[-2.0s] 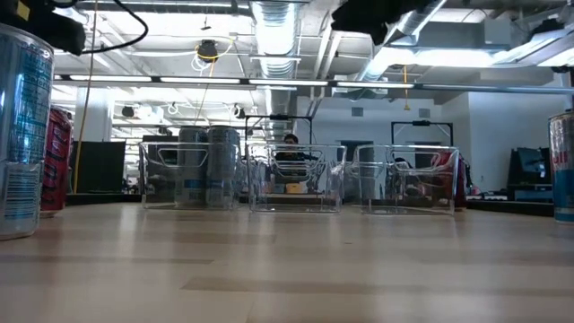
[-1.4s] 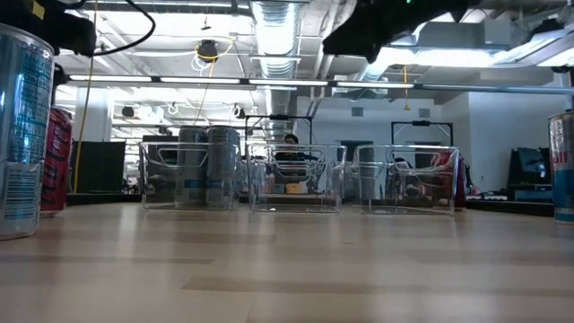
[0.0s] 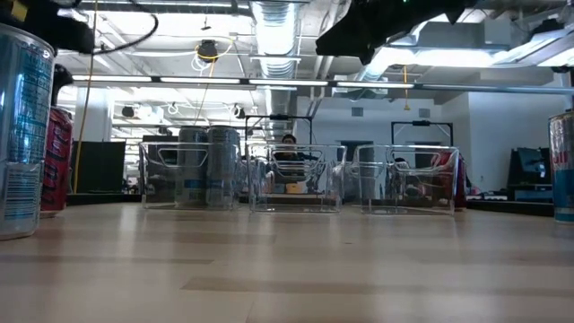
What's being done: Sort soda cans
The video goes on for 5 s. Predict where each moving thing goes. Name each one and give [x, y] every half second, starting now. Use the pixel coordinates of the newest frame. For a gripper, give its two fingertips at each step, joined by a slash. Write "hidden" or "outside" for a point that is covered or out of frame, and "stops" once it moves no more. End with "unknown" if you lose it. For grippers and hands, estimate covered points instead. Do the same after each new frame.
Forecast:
blue and silver Red Bull can: hidden hidden hidden hidden hidden hidden [82, 160] [139, 162] [210, 164] [236, 162] [245, 162]
robot's left gripper: [47, 120]/[21, 106] [49, 134]/[29, 127] [75, 133]/[67, 129] [77, 126]/[68, 119] [55, 123]/[42, 116] [38, 130]/[26, 127] [78, 130]/[68, 127] [145, 133]/[135, 130] [213, 139]/[201, 134] [241, 133]/[226, 127] [247, 130]/[234, 124]
robot's right gripper: [316, 44]/[316, 52] [315, 41]/[315, 49] [311, 29]/[312, 38] [311, 30]/[312, 39] [312, 32]/[313, 41] [312, 31]/[313, 40] [332, 3]/[332, 14] [363, 34]/[360, 46] [365, 101]/[362, 111] [308, 78]/[307, 88] [272, 86]/[272, 95]

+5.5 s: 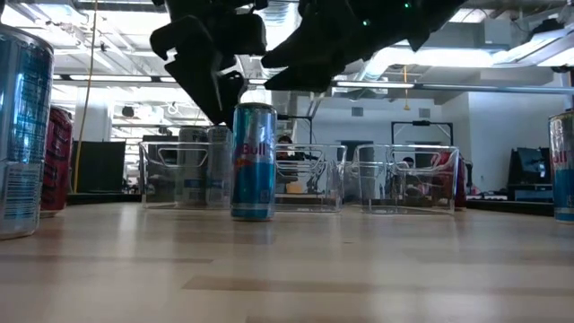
blue and silver Red Bull can: [254, 161] [254, 161] [254, 161] [254, 161] [254, 161] [261, 87] [268, 82] [273, 124] [279, 166] [279, 174] [279, 175]
robot's left gripper: [236, 134]/[217, 124] [231, 92]/[218, 78] [248, 30]/[242, 15] [236, 47]/[236, 37] [205, 23]/[207, 3] [202, 16]/outside [202, 17]/outside [202, 19]/outside [202, 18]/outside [202, 19]/outside [199, 12]/outside
robot's right gripper: [263, 62]/[266, 86] [257, 74]/[263, 101] [245, 102]/[253, 124] [239, 121]/[247, 138] [238, 120]/[243, 131] [241, 43]/[243, 62] [275, 47]/[281, 60] [267, 123]/[276, 129] [268, 144]/[278, 148] [265, 142]/[281, 149] [287, 95]/[300, 106]

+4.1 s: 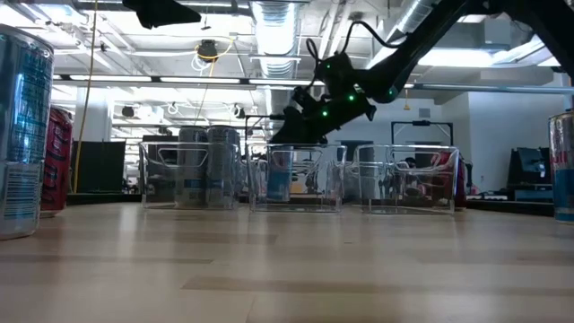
blue and silver Red Bull can: [18, 132] [18, 132] [18, 132] [18, 132] [18, 132] [30, 133] [92, 141] [199, 152] [238, 157] [251, 160] [250, 159]
robot's left gripper: [202, 18]/outside [201, 19]/outside [191, 14]/outside [117, 8]/outside [67, 57]/outside [67, 101]/outside [127, 127]/[80, 115] [224, 140]/[204, 137] [247, 136]/[237, 129] [240, 141]/[226, 136] [229, 150]/[213, 147]
robot's right gripper: [267, 144]/[278, 148] [266, 140]/[282, 147] [292, 89]/[303, 102] [300, 56]/[302, 77] [308, 57]/[309, 78] [310, 58]/[310, 80] [315, 61]/[314, 83] [320, 55]/[316, 80] [285, 77]/[285, 98] [253, 51]/[259, 76] [236, 96]/[246, 117]

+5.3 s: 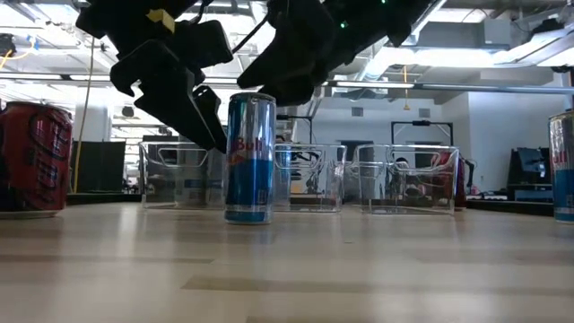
blue and silver Red Bull can: [250, 159] [250, 159] [250, 159] [250, 159] [252, 159] [265, 115] [294, 78] [306, 103] [304, 155] [305, 175] [307, 175]
robot's left gripper: [228, 151]/[212, 148] [227, 151]/[212, 148] [226, 152]/[213, 147] [227, 152]/[213, 147] [227, 126]/[222, 119] [215, 90]/[213, 77] [210, 78]/[208, 63] [210, 78]/[208, 65] [199, 84]/[194, 71] [201, 82]/[195, 70] [213, 70]/[214, 59]
robot's right gripper: [240, 83]/[246, 108] [243, 86]/[248, 111] [247, 96]/[251, 117] [248, 101]/[251, 115] [252, 105]/[253, 117] [267, 61]/[267, 77] outside/[303, 15] [305, 89]/[312, 96] [295, 142]/[303, 145] [294, 125]/[307, 132] [364, 72]/[371, 88]

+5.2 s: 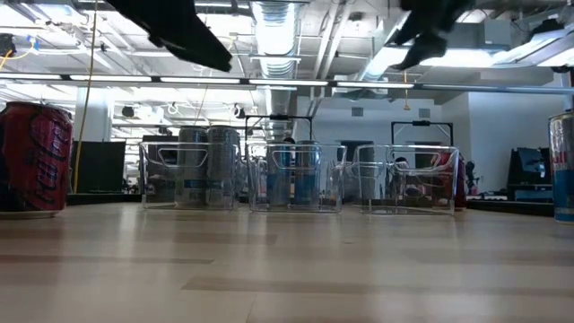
robot's left gripper: [231, 69]/[231, 62] [257, 61]/[260, 63] [233, 65]/[243, 71] [202, 80]/[212, 93] [204, 80]/[217, 91] stops
robot's right gripper: [394, 45]/[399, 69] [482, 68]/[503, 85] [501, 71]/[535, 85] [518, 65]/[558, 78] [505, 96]/[539, 101] [467, 76]/[500, 94] [477, 28]/[509, 50] [533, 77]/outside [561, 104]/outside [547, 125]/outside [559, 125]/outside

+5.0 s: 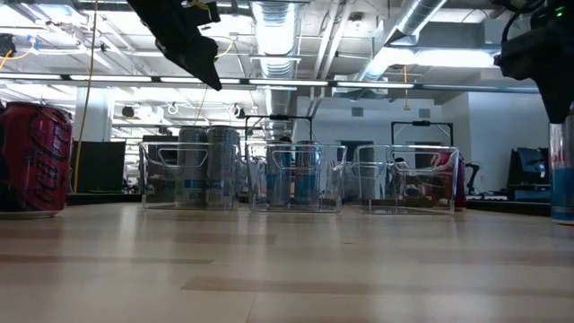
blue and silver Red Bull can: [566, 167] [533, 138] [438, 94] [348, 98] [307, 140] [286, 160] [283, 164] [287, 166] [307, 172] [309, 185] [299, 194]
robot's left gripper: [205, 80]/[219, 89] [202, 81]/[217, 90] [196, 84]/[212, 94] [196, 84]/[212, 95] [195, 85]/[211, 95] [193, 87]/[209, 97] [192, 88]/[208, 97] [192, 88]/[208, 97] [192, 88]/[208, 97] [192, 88]/[208, 97] [179, 94]/[194, 106]
robot's right gripper: [559, 125]/outside [526, 96]/[549, 107] [433, 42]/[447, 60] [333, 40]/[344, 54] [301, 104]/[308, 108] [289, 127]/[293, 129] [287, 132]/[290, 133] [286, 131]/[289, 133] [283, 128]/[286, 132] [289, 118]/[292, 124] [303, 124]/[305, 132]

